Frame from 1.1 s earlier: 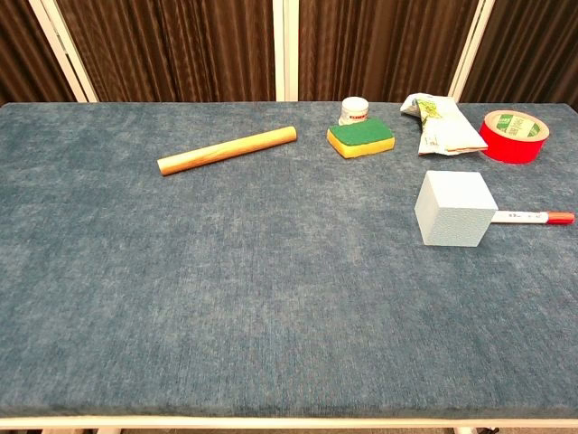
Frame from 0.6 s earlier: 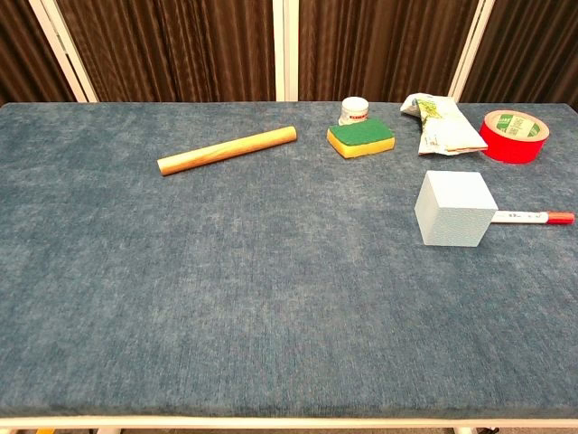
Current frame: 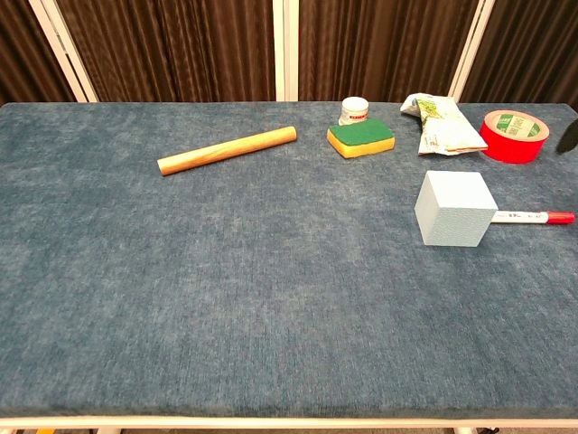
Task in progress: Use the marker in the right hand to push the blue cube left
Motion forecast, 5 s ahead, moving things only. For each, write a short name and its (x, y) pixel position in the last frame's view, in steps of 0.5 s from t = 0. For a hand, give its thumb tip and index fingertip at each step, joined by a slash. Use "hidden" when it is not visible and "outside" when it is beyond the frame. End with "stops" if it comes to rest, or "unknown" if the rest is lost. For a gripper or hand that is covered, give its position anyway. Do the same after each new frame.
light blue cube: (455, 208) (455, 208) (455, 208) (455, 208) (455, 208) (455, 208) (404, 212) (359, 220) (348, 223) (314, 224) (265, 223)
white marker with red cap: (525, 217) (525, 217) (525, 217) (524, 218) (526, 217) (532, 213) (479, 210) (448, 212) (444, 220) (394, 225) (353, 222)
right robot hand: (576, 192)/(558, 151) (525, 225)/(511, 196) (514, 227)/(505, 209) (512, 225)/(505, 211) (512, 225)/(507, 209) (517, 220)/(511, 205) (469, 219)/(463, 204) (438, 222)/(431, 206) (435, 230)/(427, 214) (388, 236)/(379, 219) (348, 233)/(336, 216)

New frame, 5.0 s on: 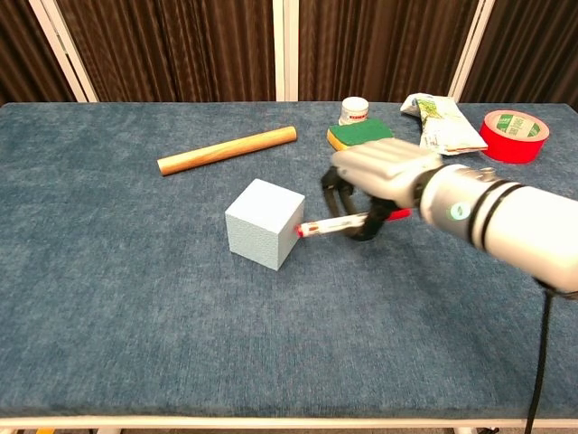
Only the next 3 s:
light blue cube: (265, 223) (263, 223) (222, 219) (189, 221) (193, 222) stops
white marker with red cap: (353, 222) (371, 219) (307, 212) (269, 209) (398, 191) (455, 209) (440, 191)
right robot hand: (348, 233)/(336, 216) (363, 230)/(353, 213) (303, 223)/(295, 207) (268, 220)/(261, 203) (388, 200)/(379, 184) (454, 221)/(433, 198) (518, 171)/(502, 110)

